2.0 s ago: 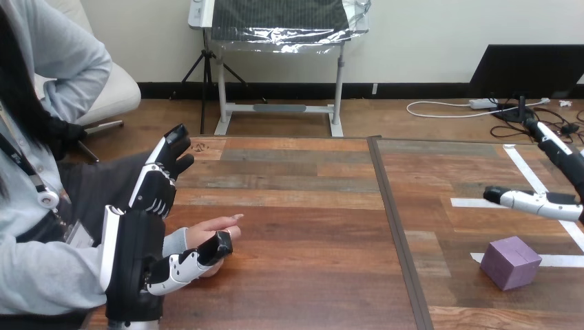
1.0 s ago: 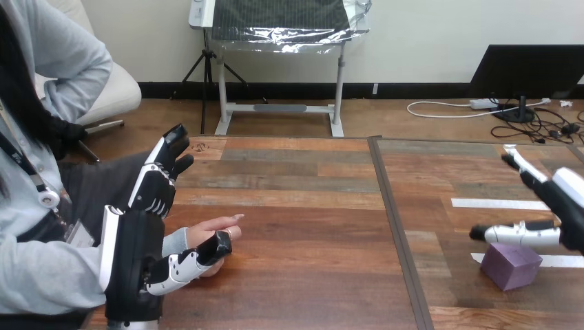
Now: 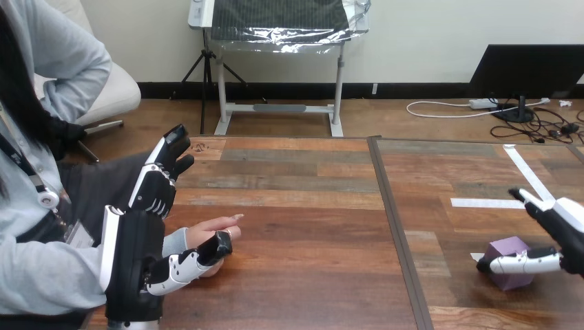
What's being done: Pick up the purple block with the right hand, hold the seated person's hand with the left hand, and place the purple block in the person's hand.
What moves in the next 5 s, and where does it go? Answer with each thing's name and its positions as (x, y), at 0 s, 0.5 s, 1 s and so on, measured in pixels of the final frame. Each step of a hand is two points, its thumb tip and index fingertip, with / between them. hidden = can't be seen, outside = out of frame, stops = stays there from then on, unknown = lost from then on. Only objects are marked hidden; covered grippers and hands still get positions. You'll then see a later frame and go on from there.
purple block: (510, 263) (510, 263) (509, 263) (511, 261) (515, 260) (517, 260) (513, 254) (507, 243) (500, 233) (493, 219) (481, 204)
right robot hand: (477, 265)/(509, 191) (471, 277)/(502, 204) (471, 279)/(501, 208) (476, 280)/(504, 208) (483, 277)/(502, 215) (482, 273)/(497, 227) (477, 265)/(491, 226) (470, 255)/(485, 217) (463, 244)/(479, 209) (456, 230)/(472, 195) (445, 215)/(461, 179)

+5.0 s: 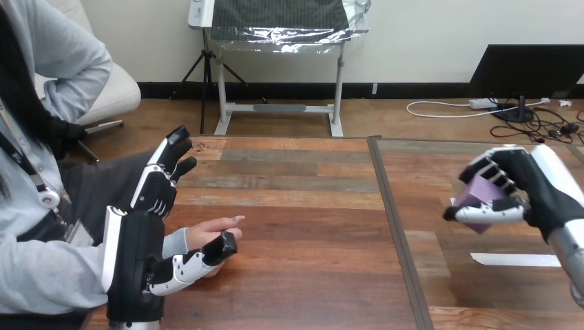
purple block: (480, 203) (460, 192) (439, 180) (421, 170) (406, 162) (392, 161) (383, 166) (379, 167) (377, 168) (374, 169) (373, 174)
left robot hand: (233, 239)/(185, 129) (239, 241)/(190, 132) (245, 242)/(195, 135) (245, 238)/(194, 133) (235, 241)/(190, 138) (223, 252)/(190, 152) (215, 268)/(194, 174) (203, 282)/(190, 195) (196, 284)/(193, 206) (189, 284)/(197, 216) (183, 277)/(194, 221)
right robot hand: (444, 214)/(460, 178) (426, 203)/(441, 166) (405, 191)/(421, 153) (387, 180)/(404, 142) (372, 171)/(391, 133) (359, 170)/(378, 130) (350, 174)/(369, 136) (347, 173)/(367, 136) (346, 173)/(366, 137) (344, 173)/(364, 138) (344, 179)/(364, 142)
person's hand: (244, 218)/(235, 237) (245, 218)/(236, 237) (245, 219)/(236, 237) (246, 220)/(237, 237) (247, 220)/(238, 237) (249, 221)/(241, 237) (254, 227)/(244, 239) (257, 231)/(246, 242) (258, 233)/(247, 244) stops

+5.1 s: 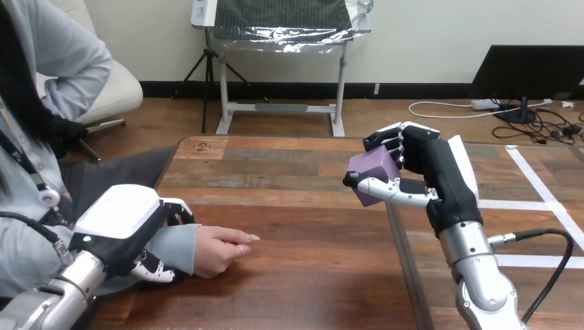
purple block: (373, 175) (374, 179) (371, 179) (368, 180) (363, 181) (357, 183) (348, 190) (336, 199) (324, 210) (309, 218) (292, 230)
left robot hand: (182, 276)/(193, 222) (178, 274)/(182, 224) (178, 274)/(181, 225) (178, 274)/(180, 225) (179, 276)/(180, 226) (178, 279)/(180, 229) (183, 284)/(186, 231) (192, 287)/(196, 232) (203, 288)/(206, 229) (210, 282)/(212, 224) (214, 280)/(215, 220)
right robot hand: (344, 180)/(364, 143) (344, 183)/(364, 147) (342, 183)/(362, 147) (339, 184)/(359, 147) (335, 184)/(354, 148) (328, 186)/(347, 151) (319, 192)/(338, 158) (308, 201)/(326, 168) (296, 213)/(314, 180) (281, 222)/(299, 187) (265, 236)/(284, 196)
person's hand: (258, 238)/(247, 248) (263, 242)/(250, 252) (263, 241)/(251, 251) (263, 240)/(251, 250) (262, 238)/(251, 249) (260, 233)/(260, 254) (263, 230)/(278, 270) (270, 225)/(299, 287) (276, 217)/(313, 289) (278, 206)/(317, 285) (282, 198)/(322, 282)

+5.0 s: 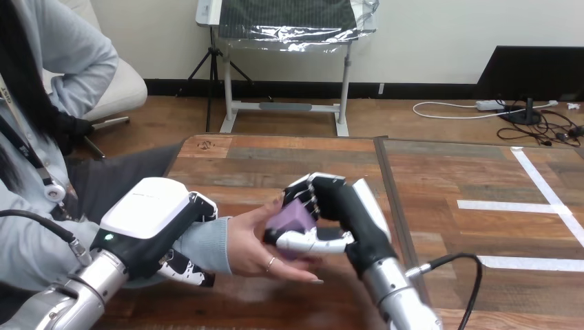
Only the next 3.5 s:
purple block: (292, 230) (284, 244) (282, 250) (282, 250) (283, 249) (284, 245) (287, 233) (294, 220)
left robot hand: (214, 280)/(215, 220) (213, 282)/(217, 226) (212, 286)/(216, 229) (212, 286)/(216, 229) (213, 285)/(217, 228) (215, 281)/(219, 225) (223, 274)/(234, 212) (236, 267)/(241, 176)
right robot hand: (265, 236)/(284, 196) (255, 250)/(271, 212) (252, 255)/(268, 216) (251, 255)/(268, 217) (252, 254)/(268, 215) (253, 252)/(268, 209) (256, 246)/(270, 192) (265, 241)/(284, 172)
person's hand: (282, 198)/(322, 282) (292, 215)/(317, 293) (290, 220)/(315, 298) (290, 220)/(311, 306) (291, 218)/(307, 317) (291, 217)/(306, 321) (292, 207)/(307, 318) (296, 196)/(312, 311)

